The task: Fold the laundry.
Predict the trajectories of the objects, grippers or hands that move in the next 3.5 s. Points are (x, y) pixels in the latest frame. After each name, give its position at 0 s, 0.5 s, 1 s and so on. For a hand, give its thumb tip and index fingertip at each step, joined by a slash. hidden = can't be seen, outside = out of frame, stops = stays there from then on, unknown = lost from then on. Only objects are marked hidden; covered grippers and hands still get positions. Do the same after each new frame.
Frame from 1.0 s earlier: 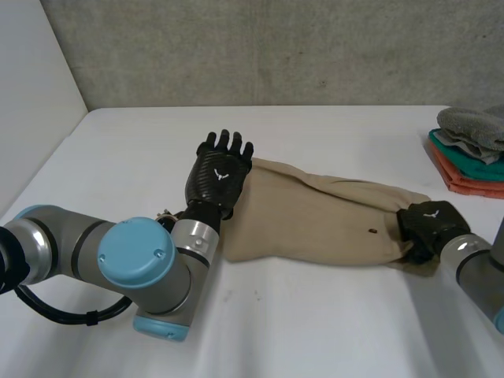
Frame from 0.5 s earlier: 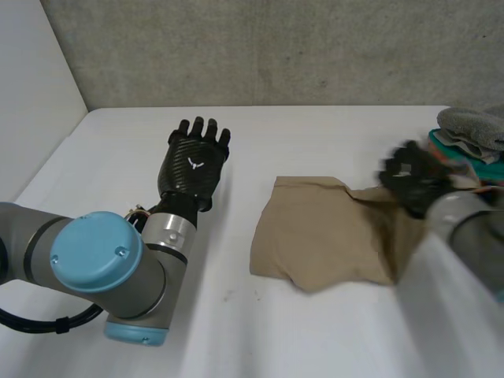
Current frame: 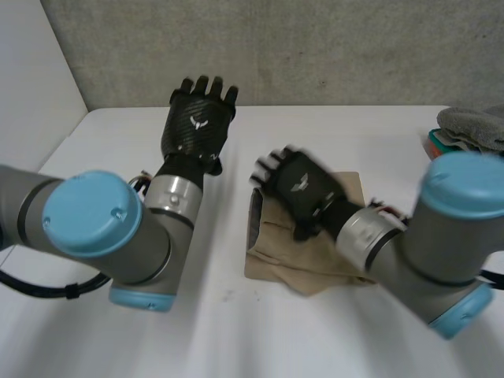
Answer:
tan shorts: (309, 232) (309, 232) (307, 236) (307, 236) (301, 222) (321, 169) (425, 99) (476, 105)
left robot hand: (217, 171)/(233, 88) (281, 245)/(300, 179) (261, 200)/(297, 121) (258, 222)/(317, 135) (261, 234)/(325, 145) (262, 232)/(327, 142) stops
right robot hand: (299, 237)/(252, 178) (358, 236)/(340, 176) (369, 217)/(347, 146) (337, 275)/(312, 203) (322, 255)/(304, 199) (339, 178)/(325, 134) outside outside

